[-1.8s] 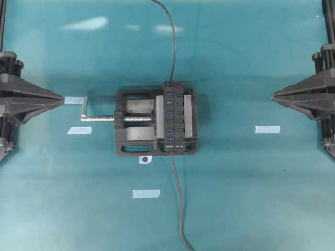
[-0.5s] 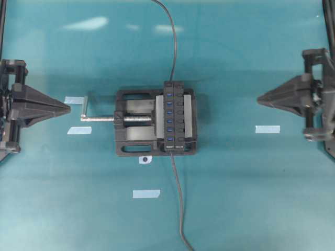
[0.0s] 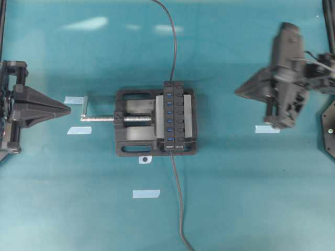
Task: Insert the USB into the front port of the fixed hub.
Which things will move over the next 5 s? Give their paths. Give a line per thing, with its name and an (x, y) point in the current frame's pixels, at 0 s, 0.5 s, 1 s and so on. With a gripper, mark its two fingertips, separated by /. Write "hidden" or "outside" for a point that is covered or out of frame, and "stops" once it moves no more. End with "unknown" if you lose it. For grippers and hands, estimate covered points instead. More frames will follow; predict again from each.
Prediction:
robot's right gripper: (237, 91)/(237, 91) (216, 82)/(216, 82) (196, 78)/(196, 78) (186, 79)/(186, 79) (184, 80)/(184, 80) (174, 91)/(175, 70) (172, 97)/(173, 69) (168, 97)/(169, 69) (168, 93)/(169, 71) (168, 85)/(168, 80) (168, 84)/(168, 81)

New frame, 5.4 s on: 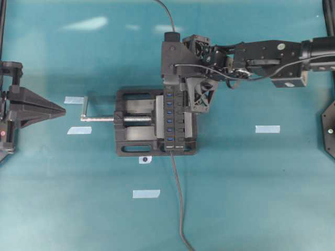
black USB plug with cable: (170, 86) (169, 85) (169, 87) (170, 97) (170, 112) (170, 126) (169, 133) (169, 137) stops
robot's right gripper: (168, 83)/(168, 80) (167, 83)/(167, 80) (167, 85)/(167, 82) (165, 95)/(165, 91) (169, 115)/(169, 111) (168, 125)/(168, 121) (168, 132)/(168, 128) (167, 134)/(167, 130) stops

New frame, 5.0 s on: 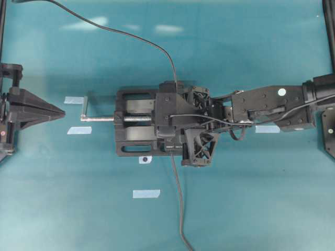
robot's right gripper: (168, 136)/(168, 133) (170, 136)/(170, 132) (172, 135)/(172, 132) (171, 136)/(171, 132) (171, 136)/(171, 132) (170, 137)/(170, 134) (171, 137)/(171, 134) (170, 140)/(170, 131) (169, 146)/(170, 121) (169, 145)/(170, 120) (174, 144)/(174, 118)

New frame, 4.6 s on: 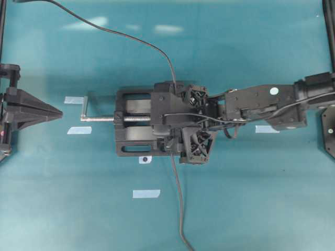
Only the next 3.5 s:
robot's right gripper: (168, 145)/(169, 120) (176, 143)/(176, 117) (182, 143)/(182, 117) (195, 143)/(194, 116) (205, 141)/(204, 114) stops

